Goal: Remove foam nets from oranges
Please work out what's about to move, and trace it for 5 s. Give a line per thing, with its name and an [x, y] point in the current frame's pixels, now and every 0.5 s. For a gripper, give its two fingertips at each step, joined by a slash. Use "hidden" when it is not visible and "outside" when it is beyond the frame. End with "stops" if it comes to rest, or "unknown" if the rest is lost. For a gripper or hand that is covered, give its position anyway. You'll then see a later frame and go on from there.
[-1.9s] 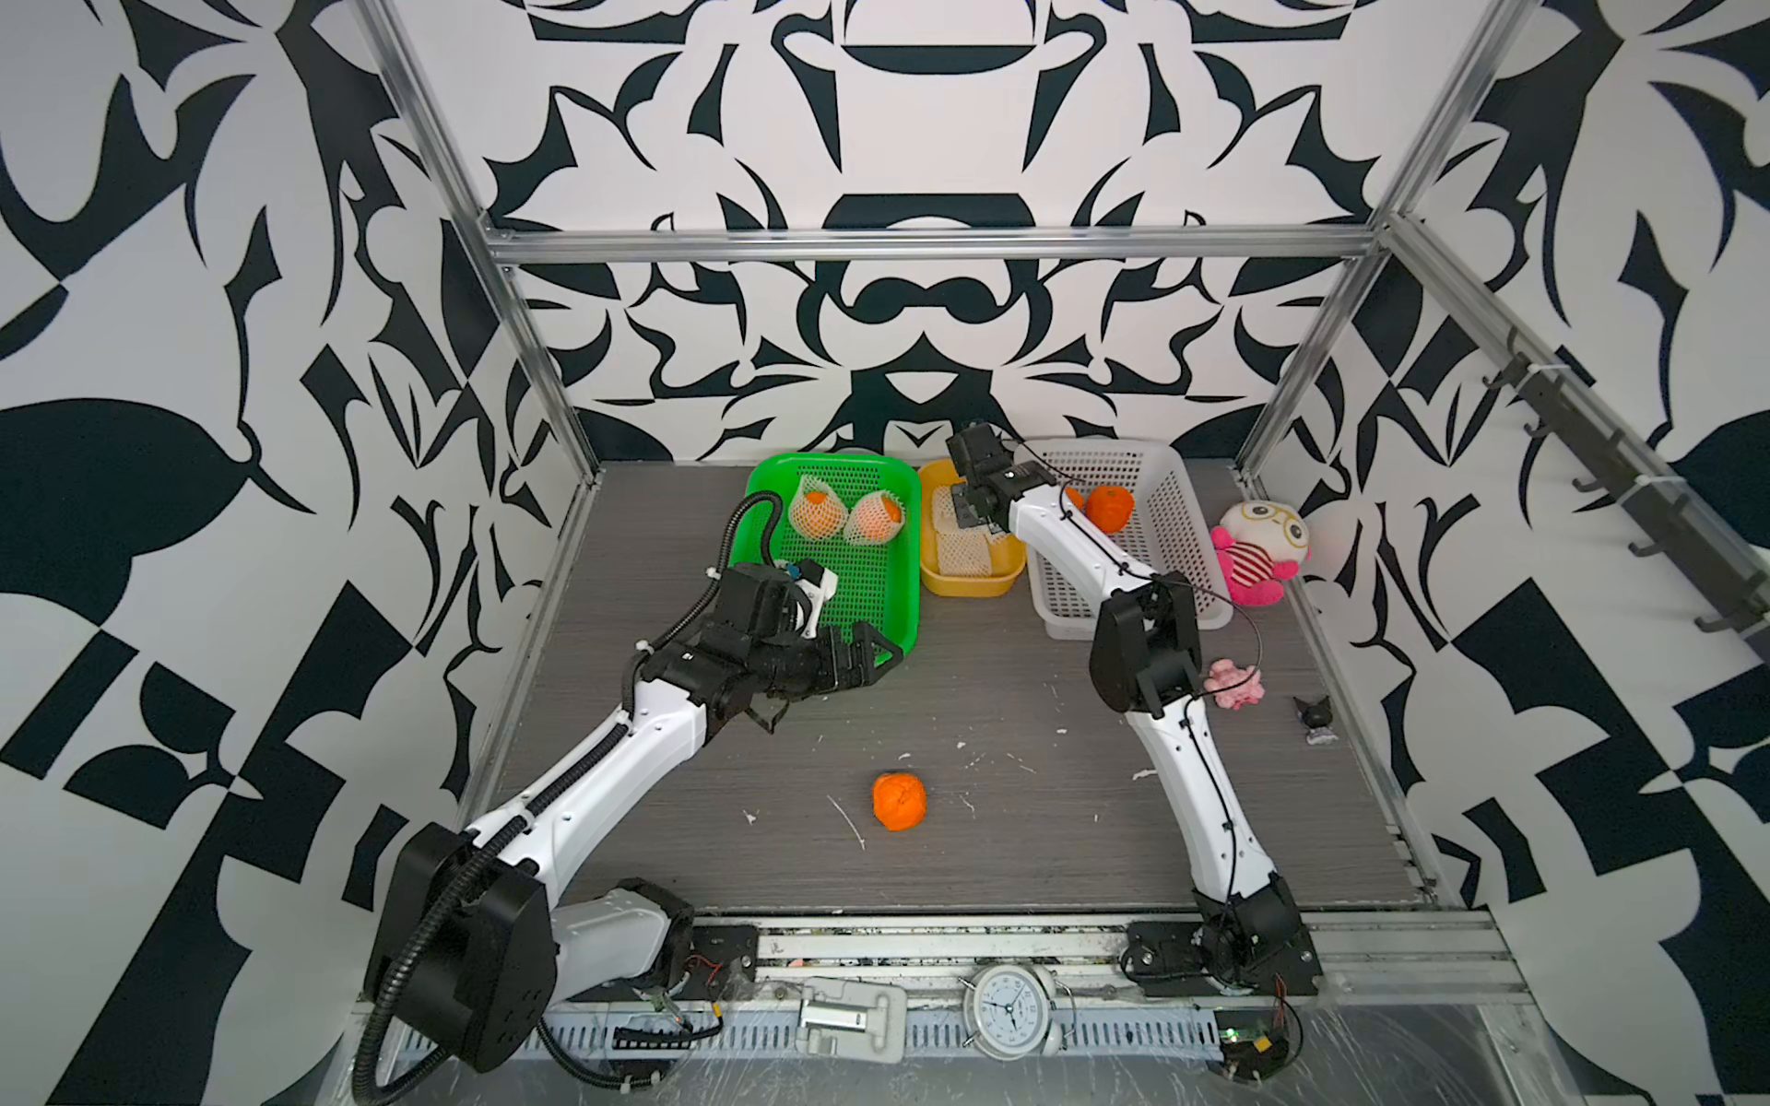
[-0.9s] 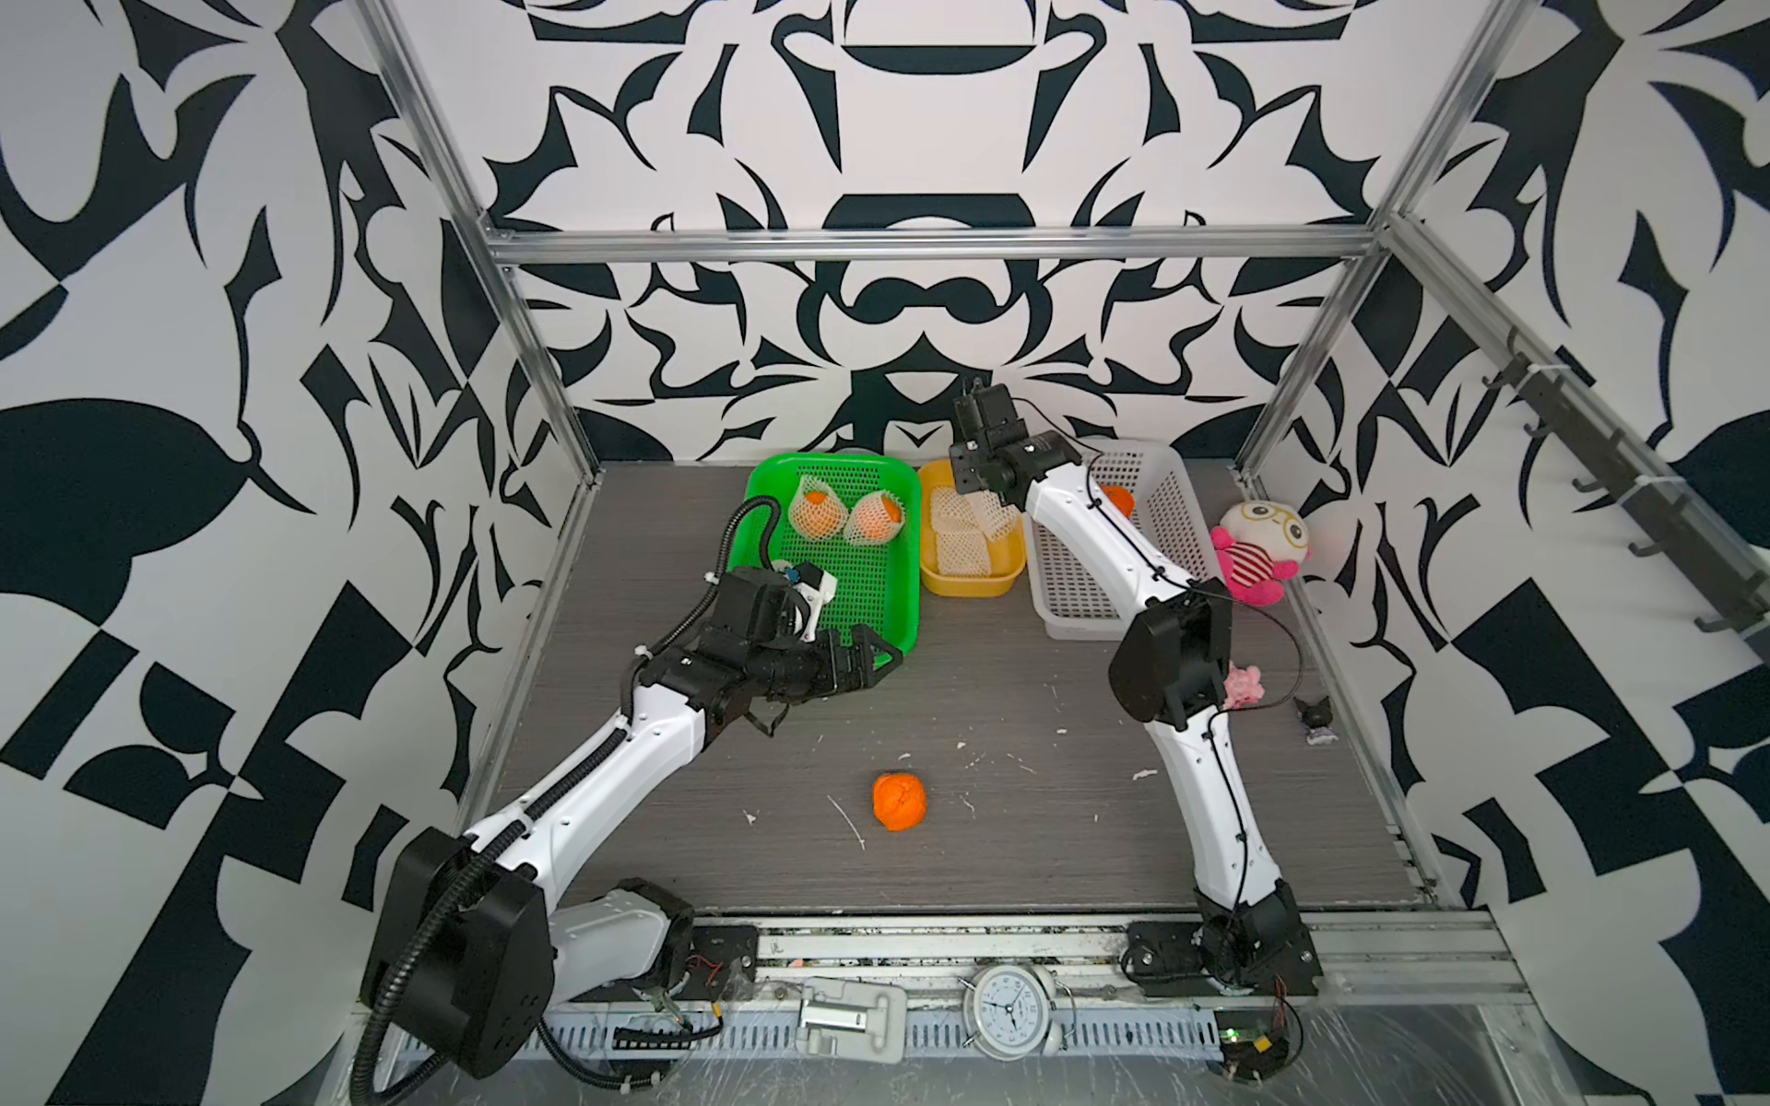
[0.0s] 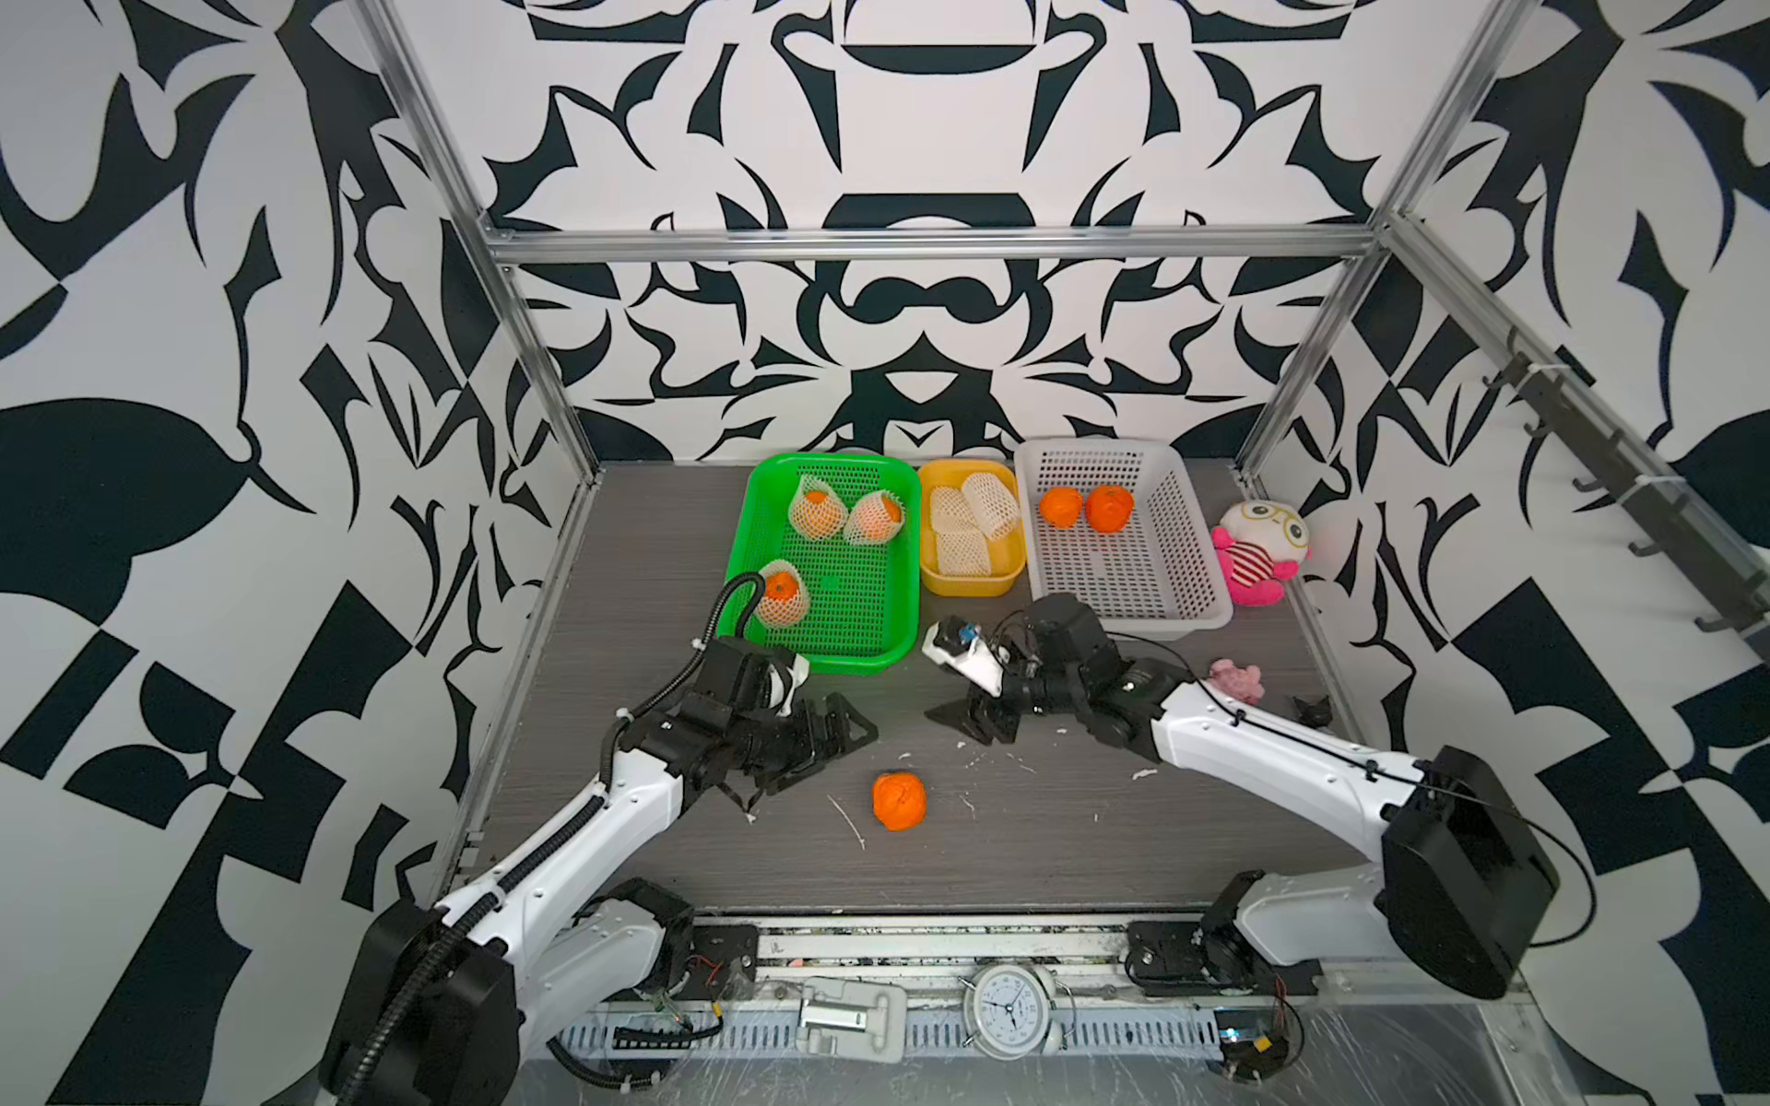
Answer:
orange: [899, 802] [899, 802] [898, 801] [897, 800] [897, 792] [898, 774] [930, 717] [1000, 607] [1058, 537] stops
robot's left gripper: [824, 761]/[875, 733] [825, 787]/[873, 754] [827, 789]/[874, 754] [827, 789]/[874, 755] [827, 789]/[874, 754] [825, 786]/[873, 752] [831, 734]/[881, 705] [845, 681]/[897, 657] [859, 660]/[911, 636] [857, 654]/[907, 628] [852, 650]/[901, 622]
robot's right gripper: [928, 713]/[942, 671] [932, 830]/[922, 759] [916, 845]/[902, 776] [895, 837]/[883, 776] [889, 827]/[880, 779] [886, 812]/[881, 767] [904, 752]/[906, 707] [962, 620]/[984, 587] [1040, 531]/[1073, 522] stops

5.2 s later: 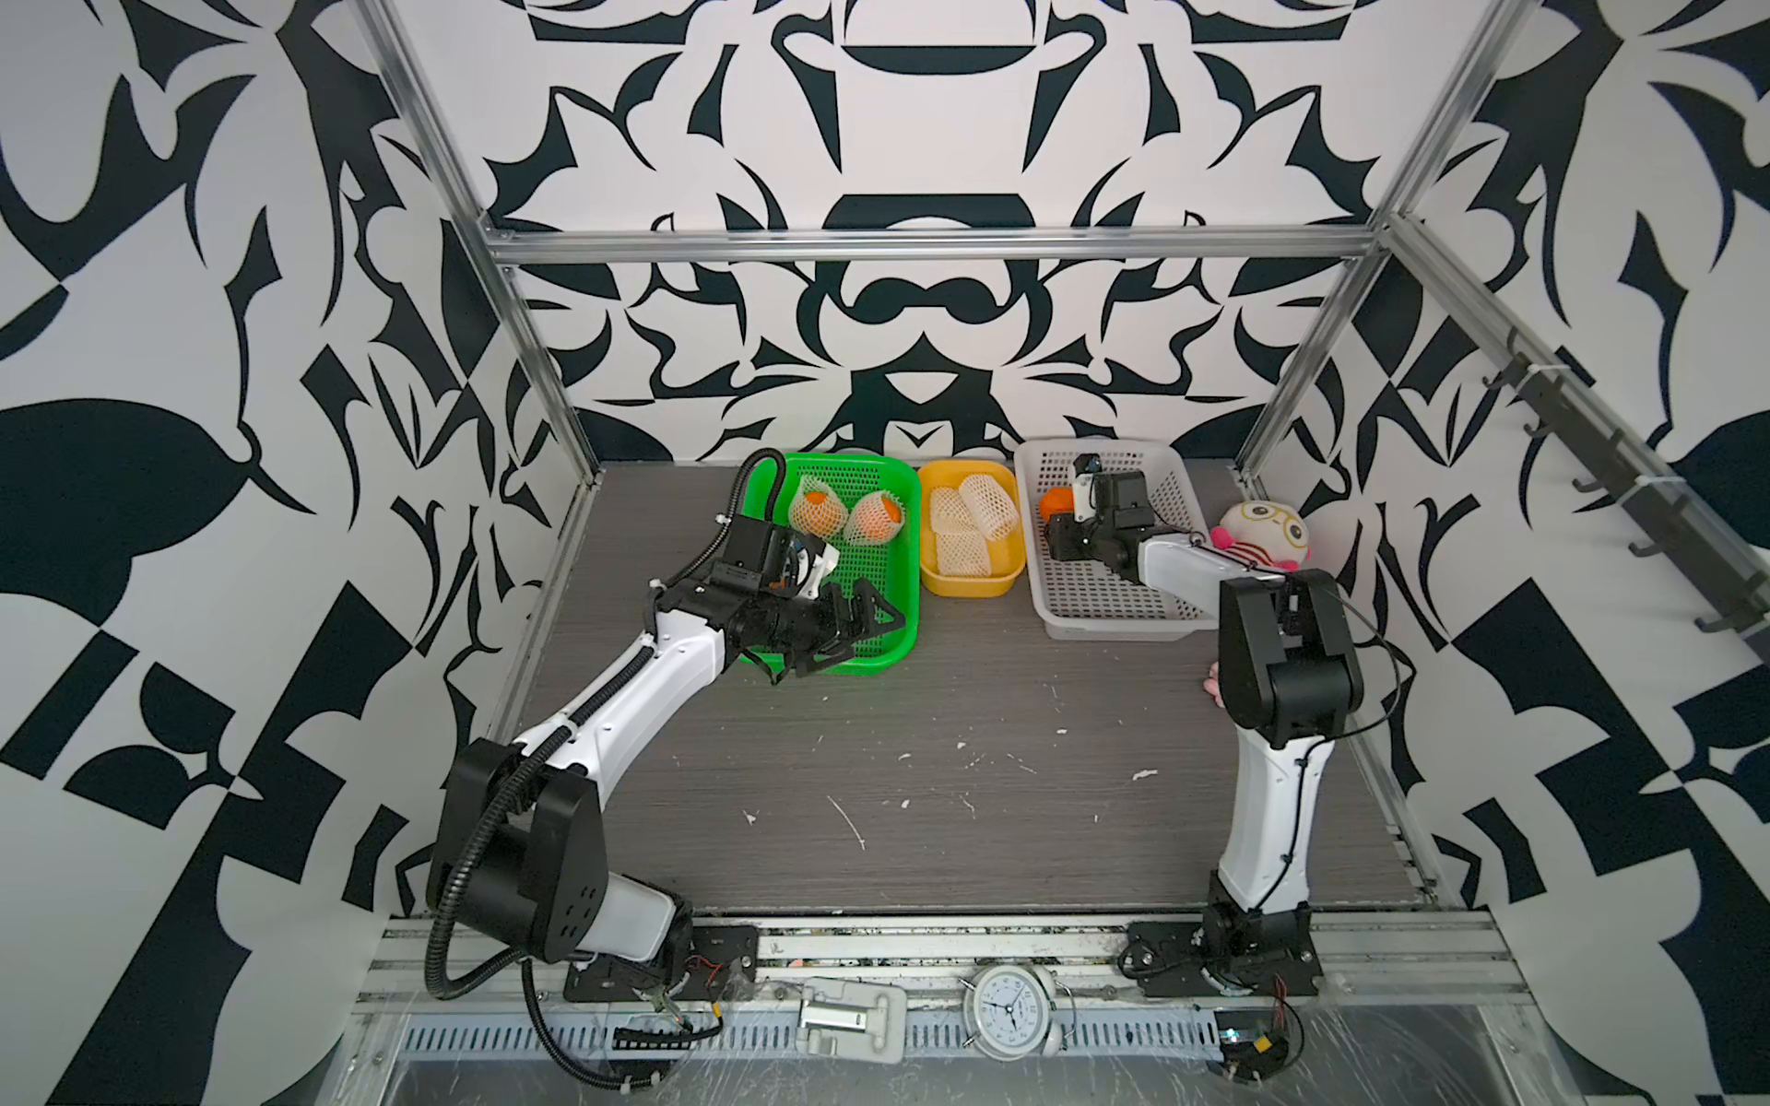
robot's left gripper: [853, 650]/[901, 622] [852, 650]/[900, 622] [853, 649]/[900, 621] [850, 645]/[898, 617] [845, 645]/[893, 618] [797, 644]/[858, 618] [749, 613]/[818, 601] [751, 595]/[818, 593] [749, 593]/[815, 594] [752, 599]/[815, 600] [768, 600]/[831, 597]
robot's right gripper: [1047, 531]/[1077, 529] [1046, 532]/[1075, 531] [1045, 537]/[1077, 535] [1041, 536]/[1081, 534] [1041, 508]/[1097, 506] [1023, 538]/[1085, 523] [963, 639]/[1019, 607] [938, 662]/[993, 624] stops

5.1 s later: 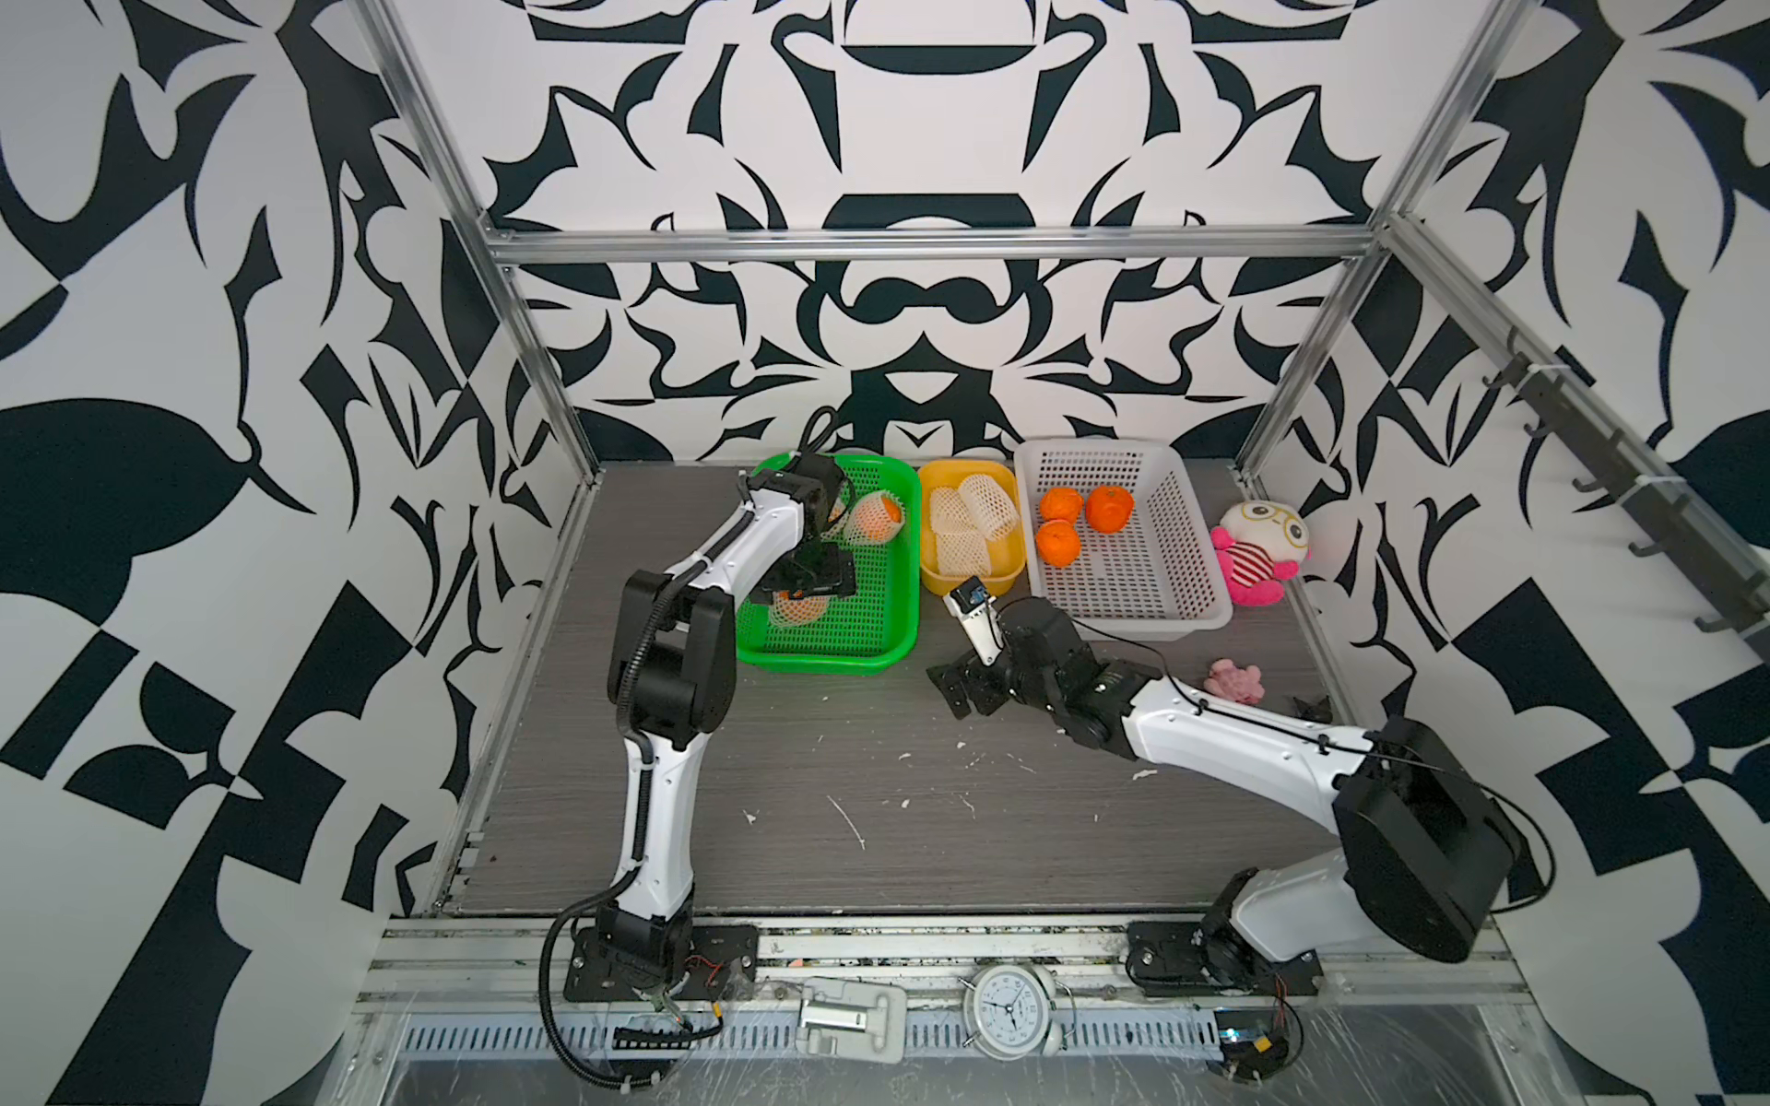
orange: [799, 594] [799, 594] [799, 594] [800, 594] [802, 594] [809, 588] [836, 617] [864, 703] [866, 768] [867, 788] [868, 794]
white foam net: [799, 594] [799, 594] [799, 594] [800, 594] [802, 594] [809, 588] [836, 617] [864, 703] [866, 768] [867, 788] [868, 794]
robot's left gripper: [772, 599]/[836, 595] [770, 595]/[833, 593] [774, 592]/[836, 590] [779, 600]/[833, 598] [782, 600]/[828, 598] [782, 593]/[827, 591] [815, 586]/[863, 590] [837, 708]/[889, 720] [845, 756]/[896, 768] [837, 773]/[895, 787] [832, 771]/[905, 789]
robot's right gripper: [931, 672]/[983, 634] [929, 675]/[981, 637] [928, 676]/[980, 637] [929, 677]/[981, 638] [927, 673]/[979, 634] [924, 670]/[972, 624] [932, 702]/[967, 637] [941, 806]/[962, 728] [940, 824]/[959, 747] stops

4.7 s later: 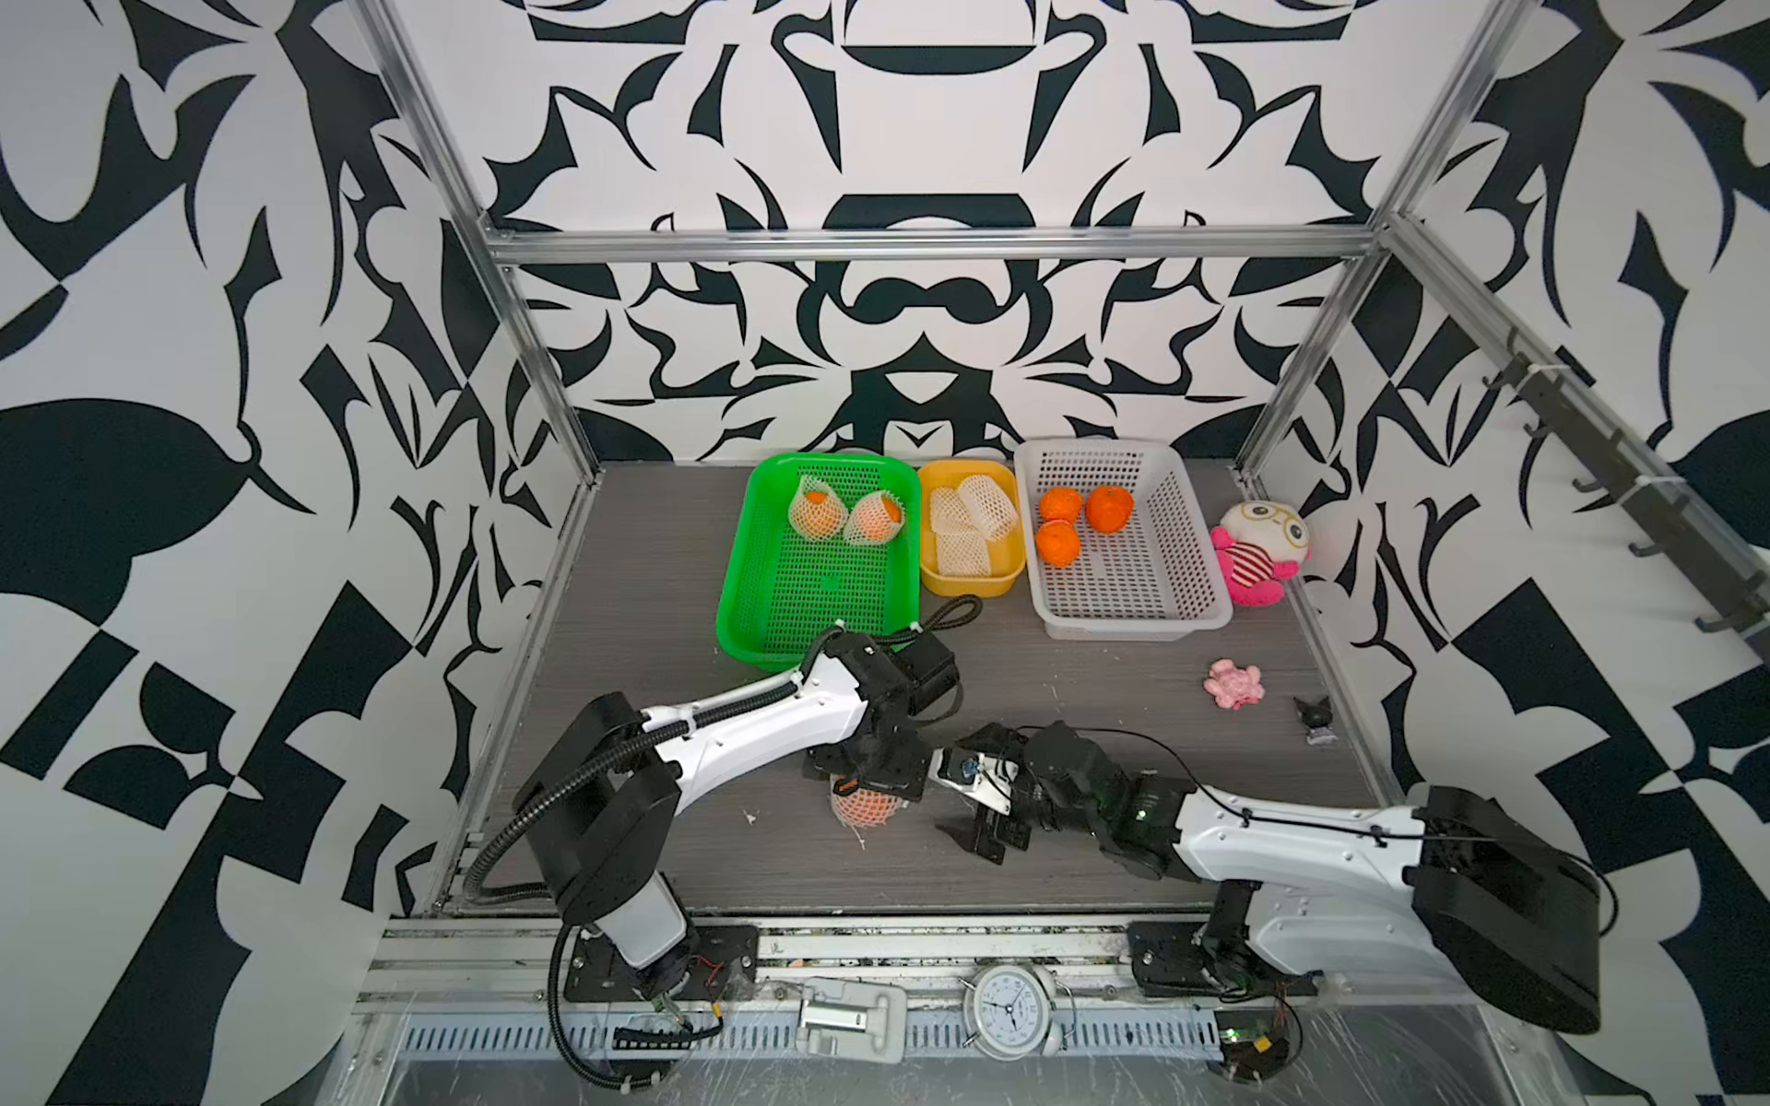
robot's left gripper: [834, 771]/[903, 788] [833, 771]/[906, 789] [840, 773]/[912, 797] [845, 772]/[918, 796] [842, 761]/[918, 780] [806, 742]/[873, 729] stops
robot's right gripper: [940, 825]/[958, 748] [949, 821]/[967, 742] [956, 819]/[975, 738] [942, 833]/[959, 757] [934, 846]/[945, 767] [897, 834]/[906, 753] [863, 817]/[871, 738] [857, 814]/[862, 747] [858, 811]/[861, 757] [859, 800]/[861, 765] [860, 778]/[861, 763]

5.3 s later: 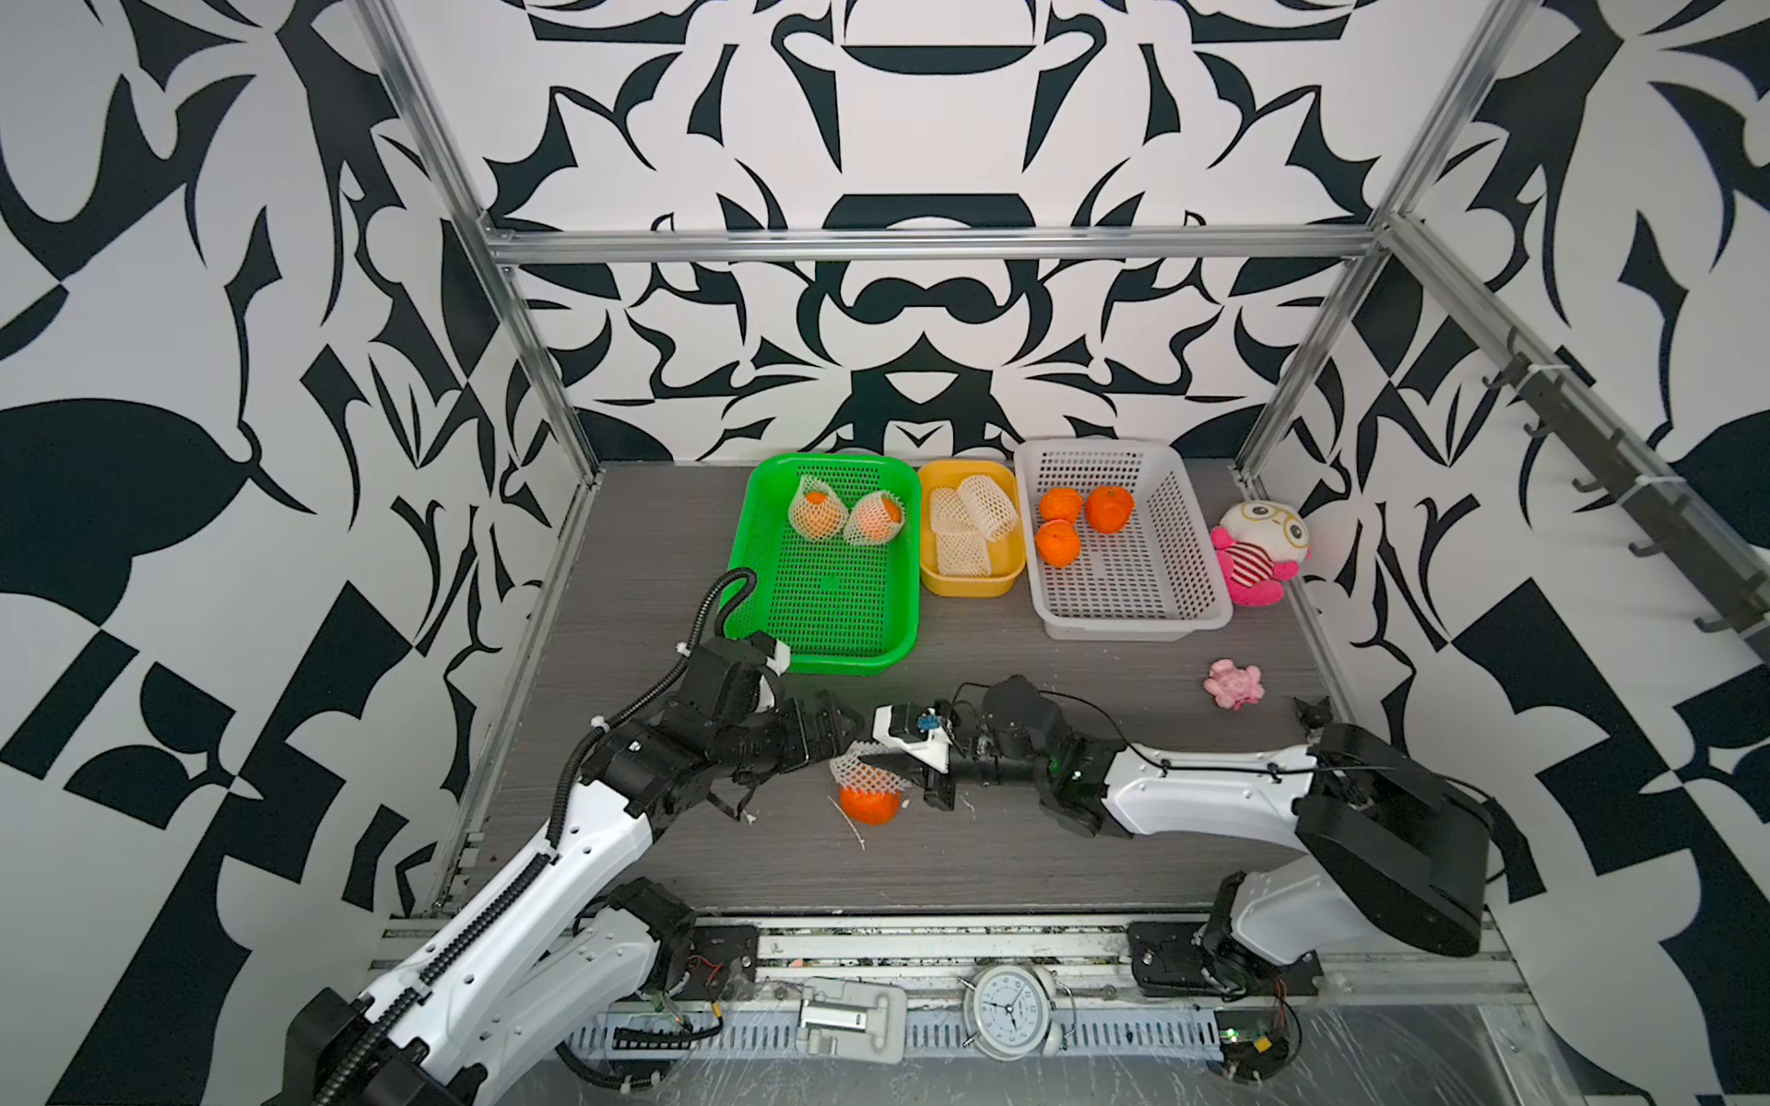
white foam net: [868, 771] [924, 628] [971, 531] [954, 534] stops
robot's left gripper: [802, 745]/[861, 723] [802, 741]/[861, 719] [808, 720]/[865, 698] [805, 711]/[862, 687] [807, 711]/[863, 687] [808, 709]/[864, 685] [811, 709]/[865, 684] [805, 759]/[858, 728] [787, 827]/[843, 788] stops
robot's right gripper: [864, 760]/[865, 748] [920, 610]/[920, 609] [964, 515]/[965, 514] [949, 527]/[950, 527] [941, 531]/[960, 514] [937, 526]/[967, 498] [940, 504]/[970, 471] [930, 714]/[932, 651] [917, 837]/[892, 768] [902, 825]/[878, 757] [875, 818]/[859, 754]

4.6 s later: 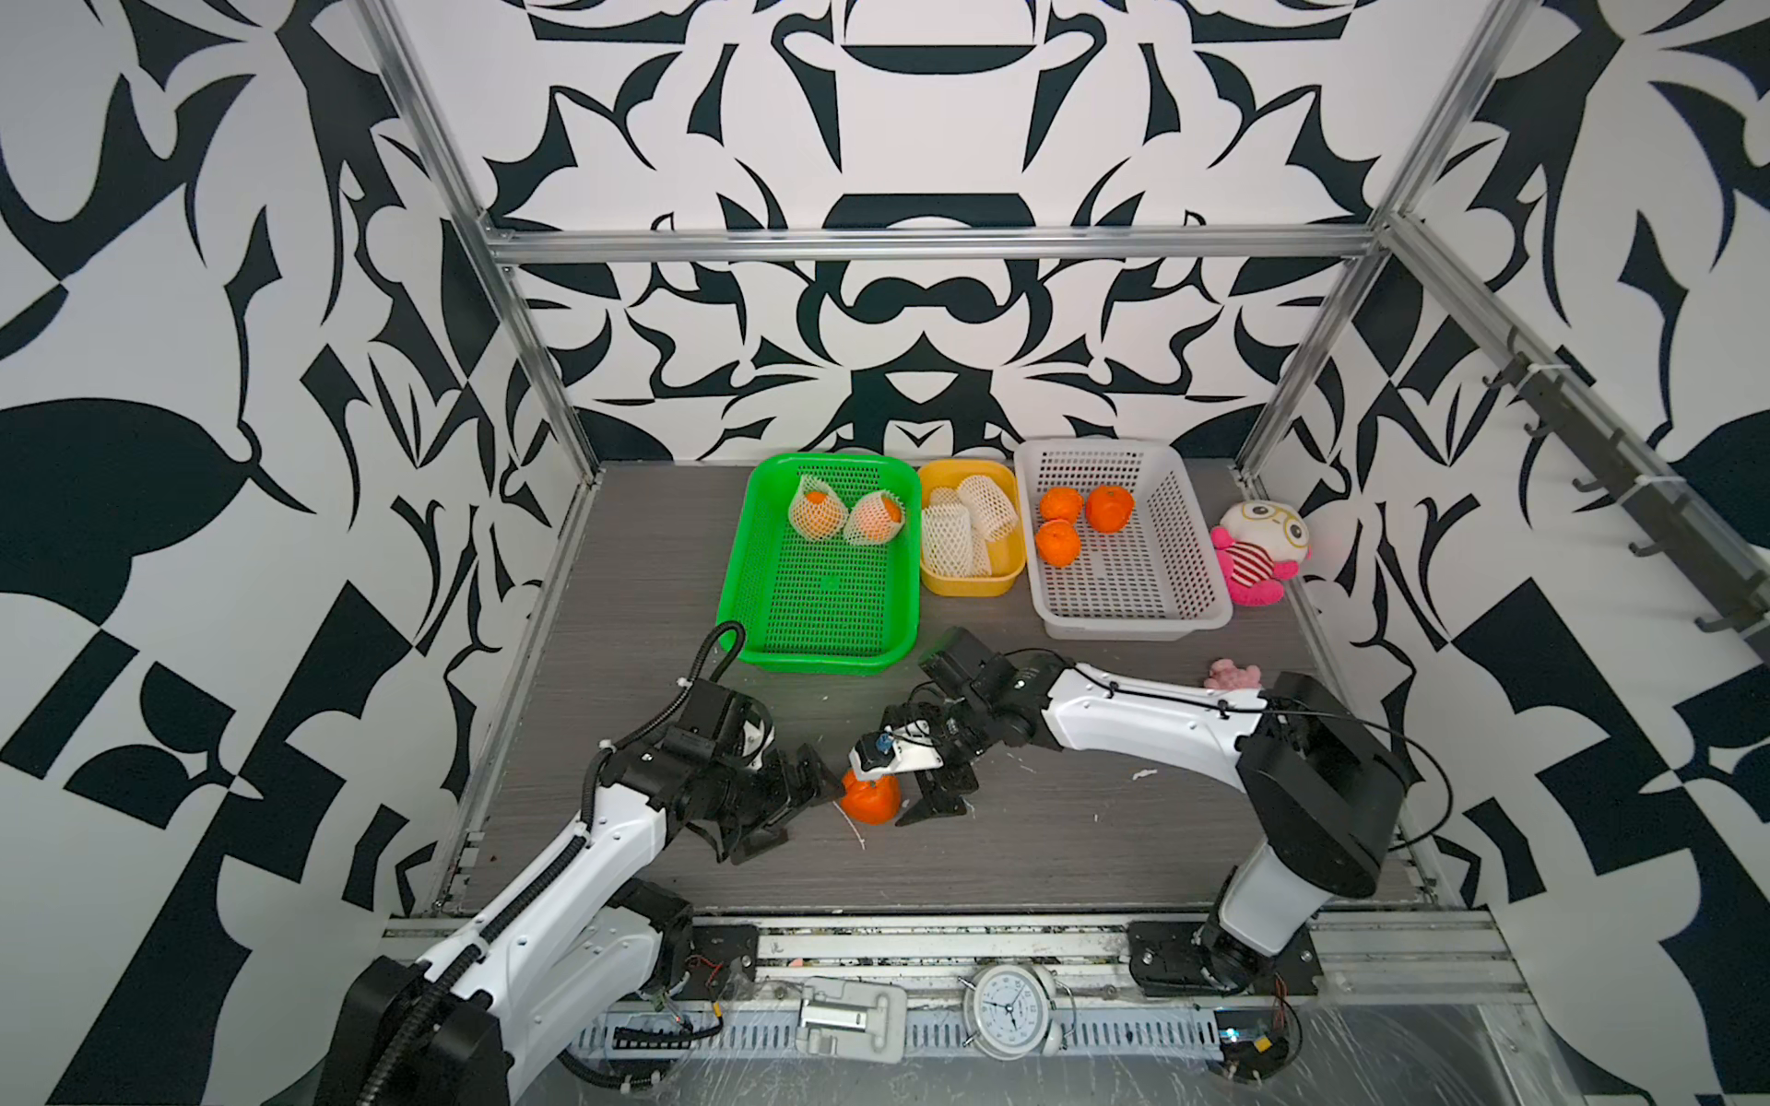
orange: [871, 794] [871, 794] [870, 791] [868, 788] [875, 775] [925, 686] [1024, 560] [1077, 527] [1108, 530] [1113, 541] [1112, 549]
robot's left gripper: [787, 833]/[842, 792] [788, 832]/[842, 791] [779, 843]/[835, 800] [779, 841]/[835, 798] [782, 829]/[838, 788] [788, 801]/[842, 762] [797, 758]/[853, 723] [798, 728]/[857, 696] stops
robot's right gripper: [898, 822]/[875, 756] [873, 818]/[857, 755] [867, 814]/[856, 763] [869, 811]/[860, 767] [875, 800]/[866, 757] [920, 711]/[919, 667] [1019, 573]/[1030, 535] [1096, 526]/[1112, 505] [1103, 538]/[1120, 519] [1100, 547]/[1121, 526] [1096, 555]/[1122, 530]

